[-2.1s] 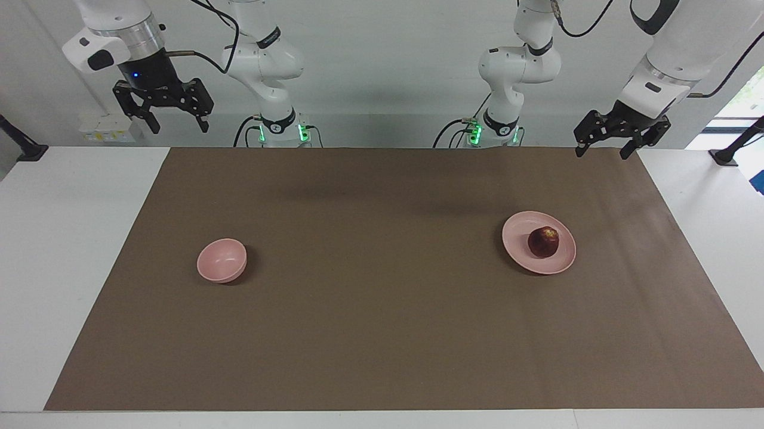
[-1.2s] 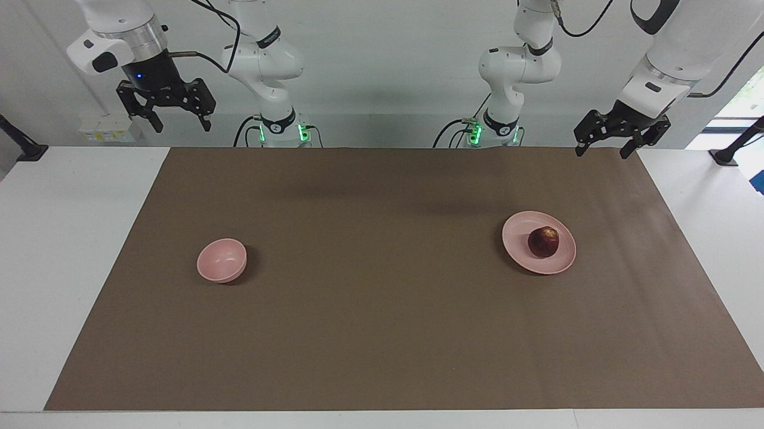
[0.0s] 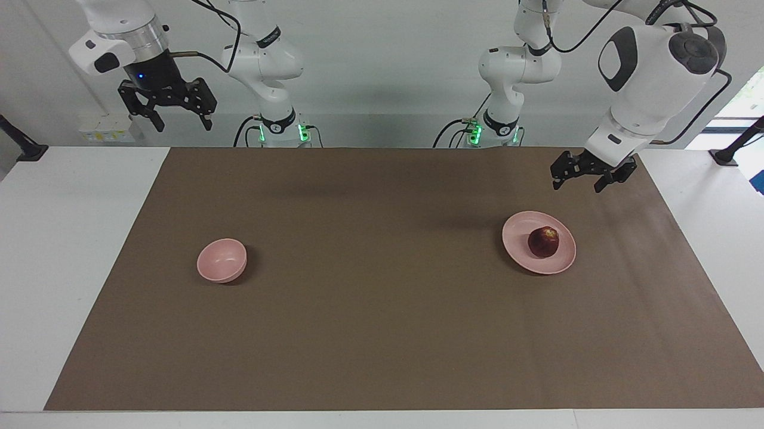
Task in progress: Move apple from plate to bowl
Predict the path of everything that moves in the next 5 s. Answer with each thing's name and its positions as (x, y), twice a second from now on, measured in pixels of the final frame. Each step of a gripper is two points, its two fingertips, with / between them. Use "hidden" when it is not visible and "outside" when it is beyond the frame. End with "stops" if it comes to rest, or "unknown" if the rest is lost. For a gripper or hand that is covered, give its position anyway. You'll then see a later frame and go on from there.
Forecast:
dark red apple: (543, 242) (543, 242) (543, 242) (543, 241) (542, 238) (543, 230) (522, 216) (504, 199) (462, 179) (416, 157) (363, 143)
robot's left gripper: (557, 187)/(596, 189) (545, 209)/(581, 211) (529, 237)/(562, 238) (524, 243)/(556, 244) (527, 236)/(552, 238) (529, 227)/(555, 230) (509, 214)/(535, 216) (491, 194)/(516, 195) (449, 177)/(470, 174) (398, 153)/(417, 145) (350, 145)/(367, 131)
robot's right gripper: (163, 128)/(207, 127) (163, 128)/(207, 127) (163, 128)/(207, 127) (163, 128)/(207, 127) (163, 128)/(207, 127) (163, 128)/(207, 127) (165, 127)/(208, 126) (166, 125)/(210, 125) (166, 123)/(210, 122) (164, 117)/(208, 116) (211, 137)/(248, 128)

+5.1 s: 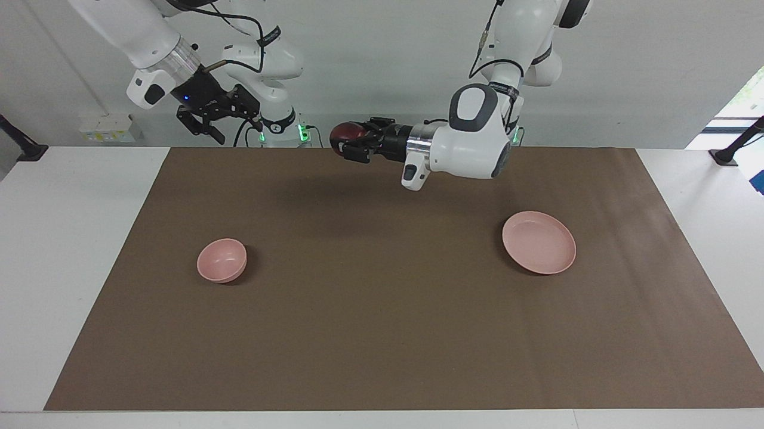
dark red apple: (347, 139) (311, 130) (301, 124) (294, 118) (284, 111) (274, 107) stops
robot's left gripper: (332, 142)/(348, 127) (294, 136)/(303, 115) (291, 134)/(297, 109) (279, 127)/(283, 102) (272, 119)/(276, 95) (265, 117)/(267, 93) stops
robot's right gripper: (225, 141)/(260, 129) (256, 138)/(279, 120) (264, 131)/(281, 111) (271, 133)/(286, 111) (275, 135)/(289, 114) (279, 127)/(293, 105) stops

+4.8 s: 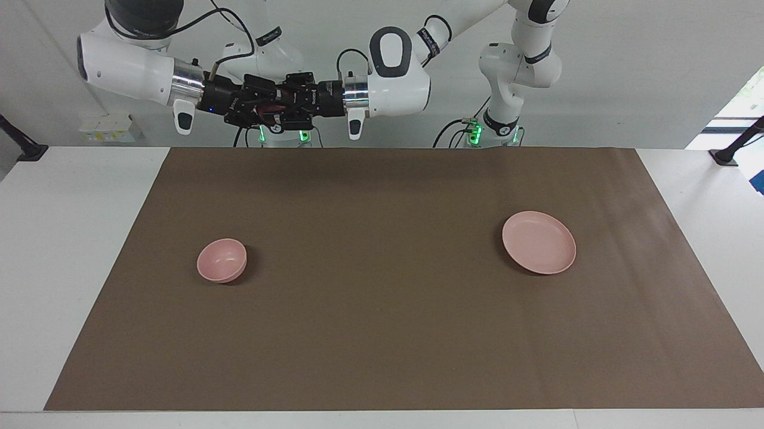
dark red apple: (269, 105) (269, 110) (257, 123) (248, 154) (230, 203) (218, 233) (216, 248) (216, 254) (218, 258) stops
robot's left gripper: (262, 114)/(264, 90) (267, 121)/(269, 90) (291, 155)/(288, 123) (299, 165)/(299, 140) (300, 169)/(311, 155) (308, 174)/(325, 167) (347, 189)/(369, 186) (394, 203)/(420, 204) (451, 214)/(482, 219) (512, 216)/(548, 223) (557, 199)/(598, 205)
robot's right gripper: (276, 122)/(291, 103) (273, 126)/(289, 108) (254, 136)/(275, 122) (240, 167)/(268, 157) (215, 221)/(248, 213) (200, 248)/(235, 241) (199, 259)/(233, 253) (199, 264)/(233, 259) stops

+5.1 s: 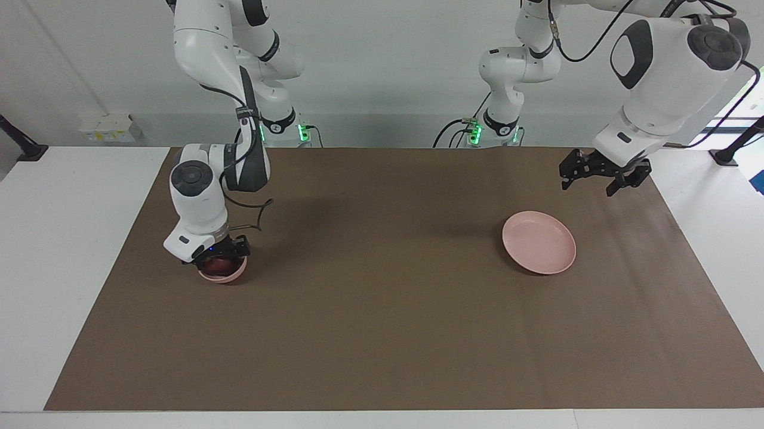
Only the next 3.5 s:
robot's left gripper: (565, 188)/(607, 194) (572, 172)/(615, 177) (566, 160)/(608, 166) (580, 154)/(621, 159) (594, 148)/(634, 149) stops
robot's right gripper: (201, 267)/(237, 262) (199, 267)/(236, 263) (198, 256)/(235, 252) (191, 218)/(231, 215) (186, 159)/(228, 156) (177, 124)/(221, 121) (169, 127)/(214, 125) (169, 127)/(214, 125)

